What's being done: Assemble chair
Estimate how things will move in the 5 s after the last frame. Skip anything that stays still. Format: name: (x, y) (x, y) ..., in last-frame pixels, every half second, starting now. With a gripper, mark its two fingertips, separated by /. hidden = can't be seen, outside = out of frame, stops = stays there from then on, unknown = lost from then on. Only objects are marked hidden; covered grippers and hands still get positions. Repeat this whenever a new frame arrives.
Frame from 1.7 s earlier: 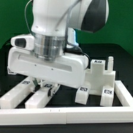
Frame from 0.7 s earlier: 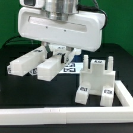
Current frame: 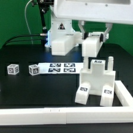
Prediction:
white chair back: (81, 41) (93, 44) (102, 47) (102, 48) (101, 49) (102, 50) (103, 50) (101, 51) (100, 51) (98, 53) (97, 54)
gripper: (89, 40)/(100, 41) (103, 40)/(114, 42) (110, 45)/(121, 47) (108, 49)/(119, 50) (108, 49)/(119, 50) (109, 49)/(120, 50) (110, 49)/(121, 50) (106, 49)/(117, 49) (106, 51)/(117, 51) (107, 51)/(118, 51) (106, 49)/(117, 49)

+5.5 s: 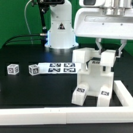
white chair back: (95, 56) (94, 63) (93, 66) (93, 67) stops
white chair seat with pegs: (94, 84) (92, 84) (91, 86) stops
gripper: (104, 54)/(115, 55) (102, 63)/(113, 64) (102, 64)/(113, 65) (94, 59)/(119, 61) (83, 37)/(110, 37) (64, 38)/(89, 37) (56, 40)/(79, 38) (34, 45)/(52, 45) (34, 47)/(52, 48) (27, 53)/(41, 56) (15, 55)/(25, 60)

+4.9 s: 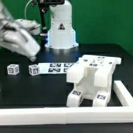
white cube nut with markers: (34, 70) (34, 70) (34, 70) (34, 70) (34, 70) (34, 70) (34, 70) (35, 69) (35, 63) (37, 50) (61, 41)
gripper: (18, 54)/(30, 59) (16, 56)/(26, 62) (25, 57)/(33, 63) (26, 57)/(32, 63) (26, 58)/(31, 64) (34, 63)/(38, 70) (32, 66)/(36, 73) (33, 69)/(34, 72) (33, 55)/(35, 57) (34, 49)/(37, 50) (62, 33)/(70, 33)

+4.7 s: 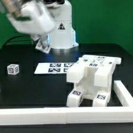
white cube nut with markers: (44, 46) (73, 38) (90, 40) (103, 45) (107, 47) (110, 48) (108, 49) (106, 53) (107, 55) (108, 55) (88, 49)
gripper: (40, 45)/(44, 46) (69, 36)/(76, 35) (89, 39)/(98, 39) (100, 43)/(110, 43) (105, 45)/(116, 45) (105, 45)/(117, 45) (104, 47)/(115, 47) (102, 50)/(113, 51) (103, 53)/(114, 54) (104, 53)/(115, 54) (82, 45)/(94, 46)

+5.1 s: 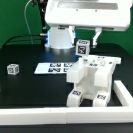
white cube nut with markers: (83, 48) (75, 50) (44, 55) (31, 60) (20, 66) (18, 72) (16, 78) (21, 82) (27, 85) (28, 86) (28, 86)
gripper: (77, 44)/(89, 45) (66, 48)/(77, 49) (40, 52)/(50, 53) (16, 60)/(25, 61) (16, 62)/(24, 64) (13, 74)/(19, 76) (13, 75)/(18, 77) (25, 83)/(29, 84) (25, 83)/(33, 86) (24, 78)/(38, 81) (18, 75)/(38, 77)

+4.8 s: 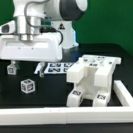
white cube nut with markers: (28, 86) (28, 86) (28, 86) (28, 86) (27, 86) (26, 86) (29, 82) (35, 73) (36, 76) stops
gripper: (18, 75)/(37, 76) (18, 76)/(40, 77) (21, 81)/(42, 78) (25, 90)/(43, 84) (14, 91)/(33, 86) (20, 89)/(27, 87) (25, 83)/(33, 82) (32, 74)/(39, 74) (33, 77)/(40, 77) (32, 75)/(43, 75) (30, 76)/(47, 75)

